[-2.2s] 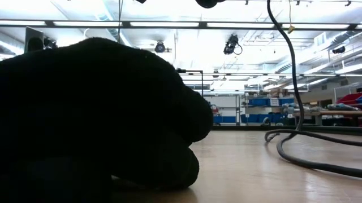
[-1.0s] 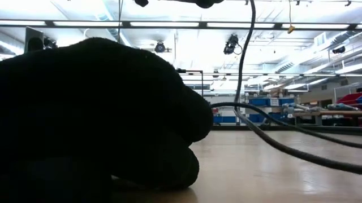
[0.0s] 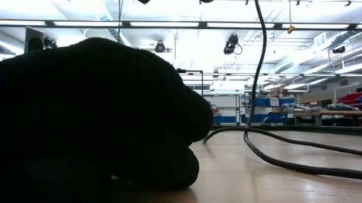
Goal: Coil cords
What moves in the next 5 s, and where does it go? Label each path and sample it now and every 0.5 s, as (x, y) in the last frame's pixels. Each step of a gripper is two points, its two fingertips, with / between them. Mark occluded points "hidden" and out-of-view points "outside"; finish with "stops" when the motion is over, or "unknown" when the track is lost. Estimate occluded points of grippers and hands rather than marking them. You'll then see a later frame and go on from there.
black cord: (265, 124) (266, 120) (268, 116) (269, 111) (272, 110) (274, 111) (277, 112) (284, 112) (291, 112) (299, 113) (308, 117)

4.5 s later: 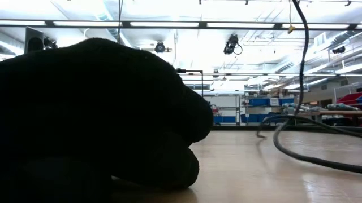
black cord: (299, 113) (308, 117) (322, 117) (336, 136) (332, 114) (330, 105) (330, 105) (329, 105) (326, 104) (321, 101) (308, 97)
robot's right gripper: outside outside (266, 19)/(261, 21) outside outside outside outside/(238, 1) outside/(237, 5) (241, 7)/(241, 8) (250, 57)/(250, 57) (258, 35)/(258, 35)

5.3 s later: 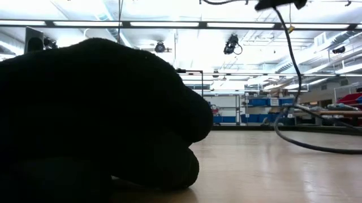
black cord: (296, 95) (288, 90) (269, 92) (251, 94) (243, 98) (251, 104) (261, 106) (271, 91) (253, 78) (251, 87) (248, 96)
robot's left gripper: outside (191, 6)/(191, 6) (193, 7)/(193, 7) (195, 3)/(195, 3) outside outside outside outside outside outside outside
robot's right gripper: (256, 6)/(256, 6) outside outside outside outside outside outside outside outside outside (234, 13)/(233, 21)

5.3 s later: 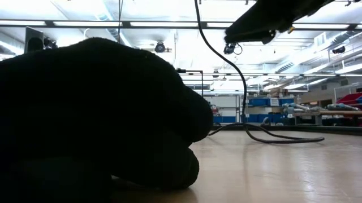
black cord: (246, 101) (245, 101) (242, 100) (243, 101) (247, 95) (259, 71) (254, 62) (227, 64) (209, 74) (215, 94) (210, 93)
robot's right gripper: (224, 34)/(223, 41) (200, 18)/(200, 28) (192, 13)/(192, 20) (192, 18)/(192, 18) (224, 6)/(224, 6) outside outside outside outside outside outside

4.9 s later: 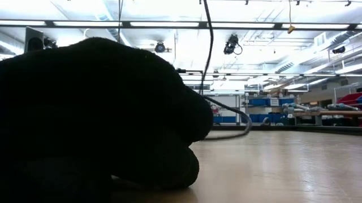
black cord: (209, 94) (211, 89) (210, 82) (212, 72) (199, 78) (199, 77) (201, 78) (203, 80) (218, 71) (236, 58) (236, 48)

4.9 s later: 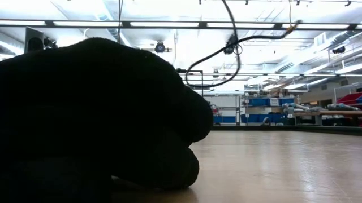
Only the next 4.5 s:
black cord: (231, 50) (207, 52) (180, 55) (219, 45) (231, 29) (231, 27) (242, 28) (234, 32) (223, 43) (228, 44)

